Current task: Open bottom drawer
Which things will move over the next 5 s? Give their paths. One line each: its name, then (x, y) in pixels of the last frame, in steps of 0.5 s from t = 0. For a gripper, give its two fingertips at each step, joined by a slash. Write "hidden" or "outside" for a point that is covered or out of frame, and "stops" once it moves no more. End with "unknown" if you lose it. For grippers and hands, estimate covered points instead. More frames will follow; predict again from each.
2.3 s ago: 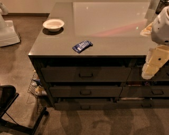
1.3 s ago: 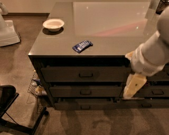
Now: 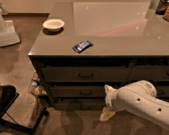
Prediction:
robot gripper: (106, 86)/(102, 120) (104, 88)/(100, 122) (103, 90)/(98, 123) (101, 95)/(98, 125) (100, 98)/(98, 124) (102, 99)/(100, 123) (102, 99)/(102, 122) (102, 99)/(102, 122) (103, 100)/(103, 121) (103, 100)/(104, 120) (102, 100)/(103, 118)

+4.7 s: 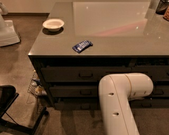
robot gripper: (103, 100)/(104, 119) (102, 100)/(102, 118) (99, 100)/(100, 114) (99, 100)/(100, 110) (100, 101)/(100, 108) stops

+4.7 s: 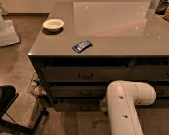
robot gripper: (100, 102)/(101, 109) (100, 102)/(101, 109) (100, 102)/(101, 109) (100, 103)/(102, 110) (102, 106)/(103, 113) (103, 108)/(104, 114) (103, 108)/(104, 115) (102, 107)/(103, 118) (102, 106)/(103, 119) stops

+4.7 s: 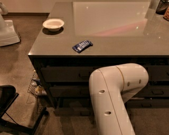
robot gripper: (102, 105)/(102, 120) (101, 106)/(102, 118) (101, 106)/(102, 116) (101, 107)/(102, 114) (101, 107)/(102, 114) (101, 107)/(102, 113) (101, 107)/(102, 114) (101, 107)/(102, 113) (101, 107)/(102, 114) (100, 106)/(101, 116) (99, 107)/(100, 115)

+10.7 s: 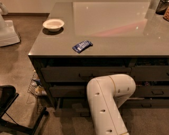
dark gray drawer: (86, 108) (86, 109) (86, 109) (86, 109) (86, 109) (86, 109) (86, 109) (86, 109) (86, 109) (86, 111) (86, 113)
robot gripper: (99, 108)/(100, 114) (100, 109)/(100, 115) (101, 111)/(101, 117) (101, 110)/(101, 117) (100, 110)/(101, 119) (100, 109)/(101, 120) (100, 109)/(100, 120) (100, 110)/(101, 118) (100, 110)/(101, 117) (100, 112)/(101, 119) (101, 117)/(101, 124)

